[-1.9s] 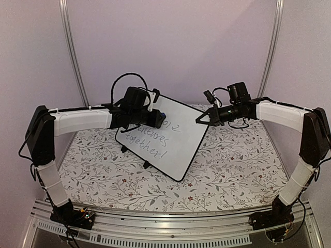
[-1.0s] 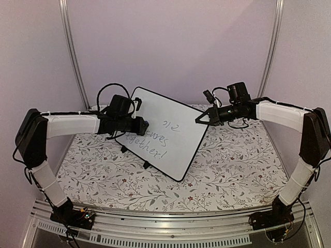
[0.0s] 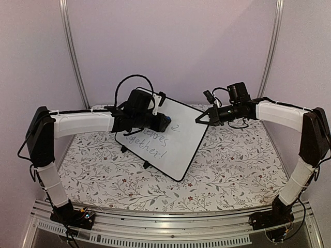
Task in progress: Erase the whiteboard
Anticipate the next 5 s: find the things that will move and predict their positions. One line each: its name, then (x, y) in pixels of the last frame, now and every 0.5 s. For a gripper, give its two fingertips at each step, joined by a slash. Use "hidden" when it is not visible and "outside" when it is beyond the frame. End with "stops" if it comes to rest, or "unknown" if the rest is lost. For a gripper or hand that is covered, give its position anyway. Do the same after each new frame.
blue eraser: (167, 121) (163, 126) (164, 123) (162, 127) (164, 128) (168, 124) (165, 131) (172, 126) (170, 133) (176, 126) (169, 127)
robot's left gripper: (164, 120)/(167, 122) (162, 122)/(166, 123) (159, 126)/(162, 127) (162, 121)/(166, 122) (158, 133)/(161, 134) (166, 121)/(170, 122) (161, 133)/(165, 134) (170, 125)/(173, 126) (167, 134)/(170, 135) (174, 125)/(178, 126) (169, 136)/(173, 138)

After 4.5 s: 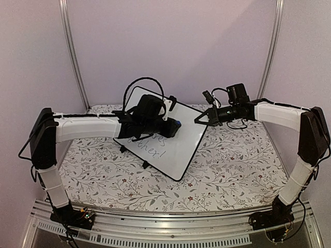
blue eraser: (176, 126) (169, 127) (161, 128) (151, 127) (129, 119) (119, 118) (117, 118) (115, 118) (114, 120) (112, 122) (112, 121)
robot's left gripper: (174, 125)/(177, 127) (169, 136)/(173, 137) (174, 129)/(177, 131) (148, 126)/(151, 126) (127, 118)/(131, 119) (117, 119)/(121, 119) (115, 118)/(118, 118) (112, 116)/(116, 116) (111, 119)/(115, 119) (111, 123)/(114, 123) (109, 122)/(113, 121)
robot's right gripper: (195, 123)/(195, 123) (194, 123)/(195, 123) (194, 123)/(195, 123) (193, 124)/(193, 124) (192, 123)/(193, 123) (188, 133)/(190, 134) (189, 126)/(194, 128) (198, 126)/(203, 128) (189, 129)/(194, 131) (187, 129)/(192, 131) (182, 128)/(183, 129)

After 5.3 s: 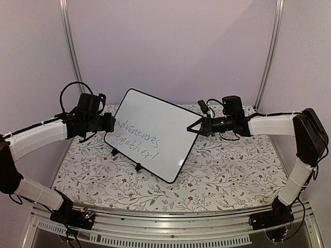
black-framed whiteboard: (153, 135) (157, 138) (162, 139) (164, 140) stops
blue eraser: (111, 121) (112, 122) (117, 128) (121, 132) (124, 134) (123, 137) (119, 129) (122, 137) (125, 138) (122, 137) (128, 129)
robot's left gripper: (109, 121)/(113, 121) (109, 122)/(113, 122) (114, 130)/(117, 130) (119, 128)/(122, 129) (122, 134)/(125, 134) (121, 137)/(124, 137) (117, 130)/(121, 130) (121, 138)/(125, 138) (121, 137)/(125, 137) (121, 135)/(124, 135) (123, 138)/(127, 138)
robot's right gripper: (189, 129)/(189, 129) (196, 128)/(196, 129) (202, 130)/(202, 131) stops

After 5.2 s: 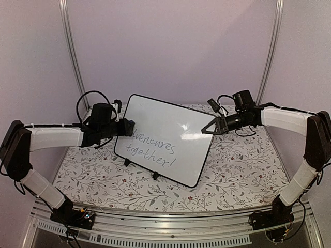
blue eraser: (130, 126) (127, 139) (130, 134) (129, 131) (129, 140) (135, 130) (134, 138) (138, 130) (135, 142) (138, 137) (139, 143)
robot's left gripper: (128, 126)/(132, 125) (126, 140)/(130, 140) (128, 136)/(131, 135) (126, 131)/(130, 130) (127, 143)/(130, 143) (134, 125)/(138, 125) (131, 141)/(135, 141) (137, 127)/(140, 127) (133, 143)/(136, 143) (137, 129)/(141, 129) (137, 144)/(140, 145)

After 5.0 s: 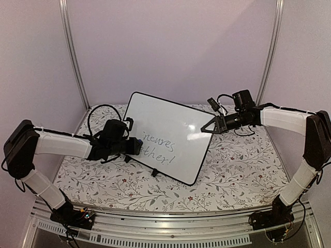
blue eraser: (139, 144) (139, 142) (139, 143) (143, 137) (142, 145) (145, 135) (146, 143) (148, 138) (147, 142) (152, 135) (151, 146)
robot's left gripper: (137, 144)/(140, 144) (140, 130)/(144, 130) (136, 145)/(139, 146) (142, 133)/(145, 134) (139, 146)/(143, 147) (142, 133)/(146, 133) (143, 146)/(147, 146) (145, 135)/(149, 135) (144, 144)/(148, 145) (149, 134)/(153, 134) (148, 147)/(152, 148)

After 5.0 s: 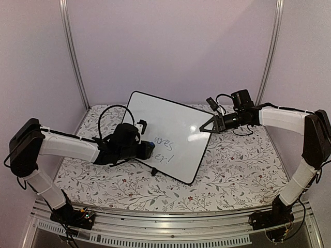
blue eraser: (151, 147) (156, 134) (152, 145) (155, 142) (156, 141) (158, 140) (157, 147) (161, 138) (161, 145) (161, 148) (161, 149)
robot's left gripper: (148, 147)/(152, 148) (153, 133)/(157, 134) (150, 145)/(153, 146) (154, 135)/(158, 136) (153, 149)/(156, 150) (154, 137)/(157, 138) (154, 149)/(158, 149) (157, 137)/(161, 138) (157, 149)/(161, 150) (158, 139)/(162, 140) (159, 150)/(163, 151)

